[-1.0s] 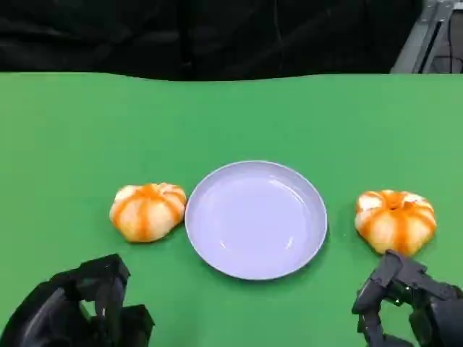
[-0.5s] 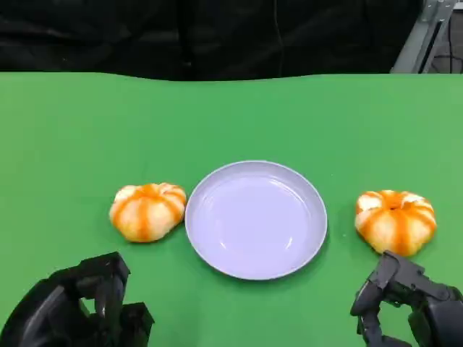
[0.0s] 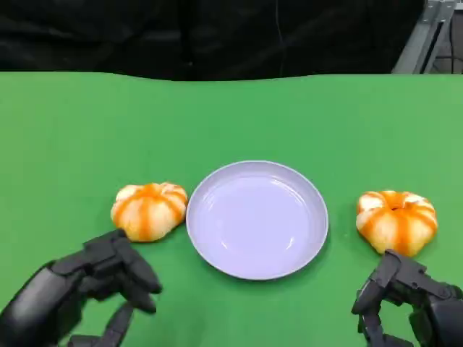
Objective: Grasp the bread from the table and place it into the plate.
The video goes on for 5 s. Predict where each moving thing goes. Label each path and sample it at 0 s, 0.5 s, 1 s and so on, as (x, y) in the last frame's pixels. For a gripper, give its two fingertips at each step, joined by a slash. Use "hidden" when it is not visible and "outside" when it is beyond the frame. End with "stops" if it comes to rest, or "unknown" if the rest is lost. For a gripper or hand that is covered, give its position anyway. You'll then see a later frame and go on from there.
orange-striped bread roll: (148, 212) (148, 212) (148, 212) (148, 212) (148, 212) (148, 212) (148, 211) (147, 209) (145, 205) (142, 196) (138, 192)
left gripper: (129, 305)/(159, 289) (159, 292)/(185, 212) (157, 274)/(178, 198) (155, 256)/(170, 184) (151, 243)/(162, 175) (150, 241)/(159, 180) (157, 237)/(162, 183) (159, 235)/(163, 187) (158, 230)/(162, 186) (156, 218)/(157, 178) (155, 213)/(153, 174)

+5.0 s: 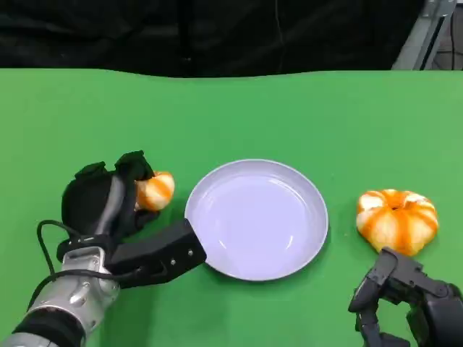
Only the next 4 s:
orange-striped bread roll: (138, 192) (168, 158) (198, 160) (229, 186) (259, 212) (266, 223) (266, 226) stops
left gripper: (155, 213)/(153, 174) (181, 181)/(182, 141) (204, 185)/(213, 142) (225, 212)/(246, 166) (246, 239)/(278, 191) (261, 238)/(279, 171) (242, 234)/(262, 165) (182, 242)/(217, 198) (158, 271)/(140, 231)

